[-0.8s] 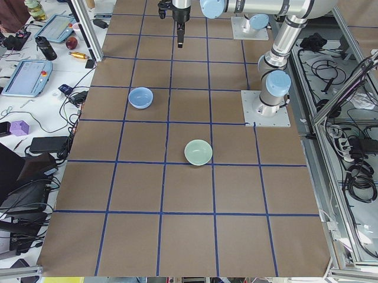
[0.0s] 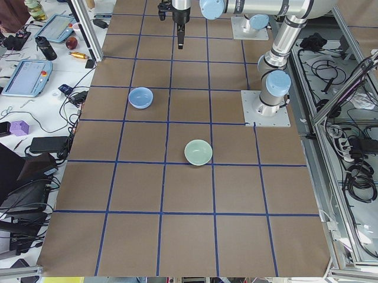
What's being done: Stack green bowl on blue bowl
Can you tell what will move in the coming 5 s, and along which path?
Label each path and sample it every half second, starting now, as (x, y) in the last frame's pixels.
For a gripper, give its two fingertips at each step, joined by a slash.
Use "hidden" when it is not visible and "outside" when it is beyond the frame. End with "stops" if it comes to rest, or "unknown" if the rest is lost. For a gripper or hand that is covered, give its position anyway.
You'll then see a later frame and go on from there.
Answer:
green bowl: (198, 152) (198, 152) (198, 152) (198, 152) (198, 152) (198, 152) (198, 152) (198, 152) (197, 150) (192, 142) (175, 118)
robot gripper: (181, 49)/(181, 44) (178, 68)/(177, 63) (175, 87)/(173, 82) (178, 110)/(176, 104) (182, 133)/(182, 127) (187, 148)/(188, 141) (193, 161)/(193, 154) (197, 171)/(197, 164) (194, 168)/(195, 161) (188, 158)/(189, 152) (172, 131)/(173, 126)

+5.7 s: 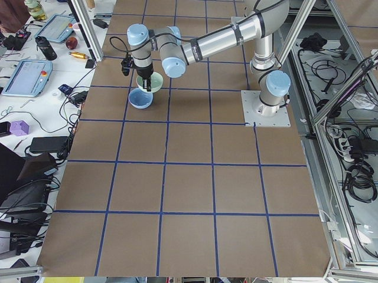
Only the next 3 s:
green bowl: (149, 82) (142, 85) (141, 91) (141, 96) stops
robot gripper: (149, 91)/(148, 90) (141, 94)/(141, 92) (140, 100)/(140, 98) (139, 103)/(138, 98) (147, 89)/(146, 83) (159, 68)/(159, 64) (171, 48)/(172, 44)

